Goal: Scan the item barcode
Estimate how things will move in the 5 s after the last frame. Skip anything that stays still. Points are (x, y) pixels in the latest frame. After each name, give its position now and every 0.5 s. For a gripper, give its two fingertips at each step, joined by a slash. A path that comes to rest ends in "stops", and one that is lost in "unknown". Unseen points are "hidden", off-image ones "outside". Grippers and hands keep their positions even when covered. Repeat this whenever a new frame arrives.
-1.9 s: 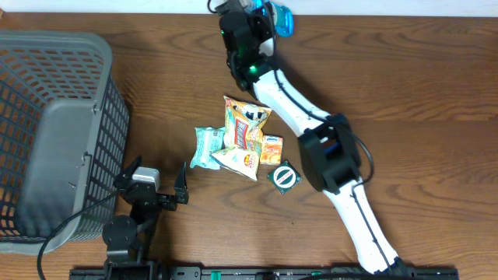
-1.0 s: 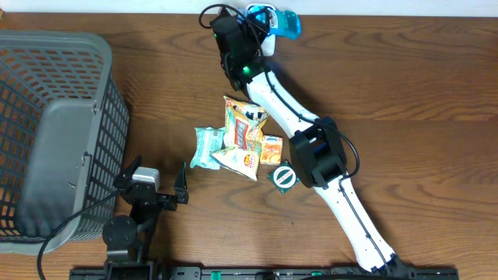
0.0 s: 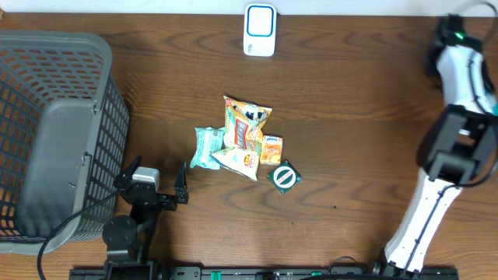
small dark green box: (285, 177) (285, 177) (285, 177) (285, 177) (285, 177) (285, 177) (285, 178) (284, 179) (285, 186) (263, 191) (262, 175)
robot's right gripper: (484, 96)/(496, 93) (496, 141)/outside (416, 75)/(457, 86) (283, 126)/(319, 110) (263, 176)/(291, 155) (268, 183)/(288, 168) (271, 185)/(289, 173) (272, 182)/(288, 174) (271, 180)/(289, 174) (249, 195)/(269, 198) (249, 184)/(268, 188)

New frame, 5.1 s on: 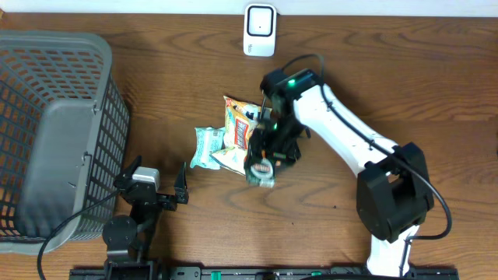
small dark green box: (261, 172) (258, 108) (258, 33) (255, 13) (252, 9) hidden hidden (483, 116) stops
robot's right gripper: (248, 169)/(266, 174) (247, 97)/(264, 98) (251, 36)/(270, 37) (249, 13)/(267, 12) (249, 9)/(266, 8) (324, 3)/(343, 5) (483, 78)/outside (481, 97)/outside (355, 51)/(387, 70) (265, 136)/(284, 137) (267, 142)/(281, 142)

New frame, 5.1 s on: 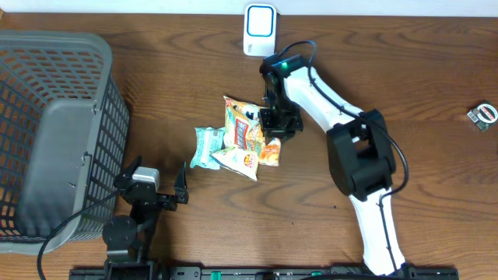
small orange packet: (269, 152) (270, 149) (268, 146) (263, 155) (264, 180) (266, 180) (264, 112) (264, 60) (264, 61) stops
robot's right gripper: (269, 143)/(275, 143) (271, 142)/(272, 142) (262, 132)/(262, 132) (262, 134)/(262, 133) (265, 177)/(265, 177) (268, 187)/(268, 186) (262, 91)/(262, 90) (263, 22)/(263, 22) (259, 49)/(271, 30) (255, 58)/(268, 39) (267, 59)/(278, 54)

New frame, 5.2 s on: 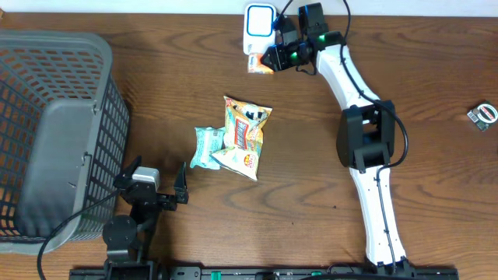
small orange packet: (261, 64) (261, 67) (262, 70) (264, 76) (268, 99) (275, 118) (275, 123) (269, 121) (271, 118) (288, 77) (280, 40)
robot's right gripper: (261, 61)/(271, 58) (265, 62)/(265, 62) (271, 66)/(271, 66) (271, 76)/(271, 76) (273, 85)/(273, 85) (288, 119)/(288, 119) (278, 108)/(278, 108) (273, 100)/(273, 100) (277, 120)/(277, 120) (298, 76)/(298, 76) (287, 44)/(287, 44)

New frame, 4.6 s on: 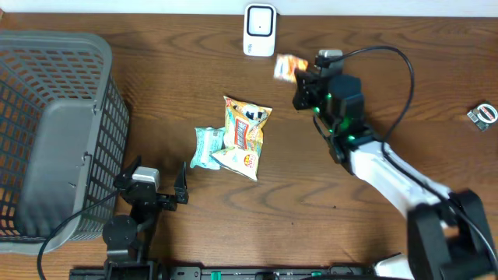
small orange packet: (291, 68) (277, 33) (266, 13) (277, 12) hidden hidden (463, 96) stops
yellow snack bag: (243, 138) (243, 138) (243, 138) (243, 138) (243, 138) (243, 138) (243, 138) (243, 138) (243, 138) (257, 140) (247, 138)
robot's right gripper: (297, 67)/(297, 67) (283, 33)/(283, 33) (270, 11)/(270, 11) (277, 15)/(277, 15) (426, 30)/(426, 30) (468, 83)/(481, 90) (419, 35)/(453, 55) (246, 82)/(279, 87) (214, 129)/(247, 125) (259, 139)/(259, 139) (240, 145)/(240, 145)

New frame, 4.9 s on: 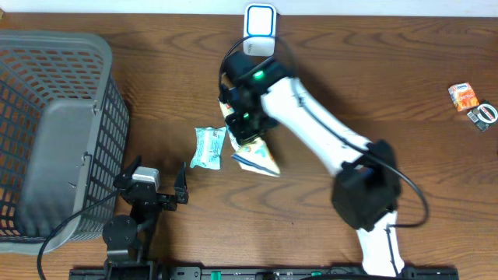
yellow snack bag: (249, 135) (241, 150) (235, 155) (237, 155) (249, 159) (265, 116) (275, 73) (260, 36) (258, 14) (296, 26) (378, 54)
robot's right gripper: (241, 141)/(241, 141) (233, 157)/(233, 157) (224, 154)/(224, 154) (226, 150)/(226, 151) (238, 157)/(239, 157) (287, 127)/(288, 127) (265, 63)/(265, 63) (260, 14)/(261, 14) outside (268, 10)/(268, 10) (400, 20)/(401, 20)

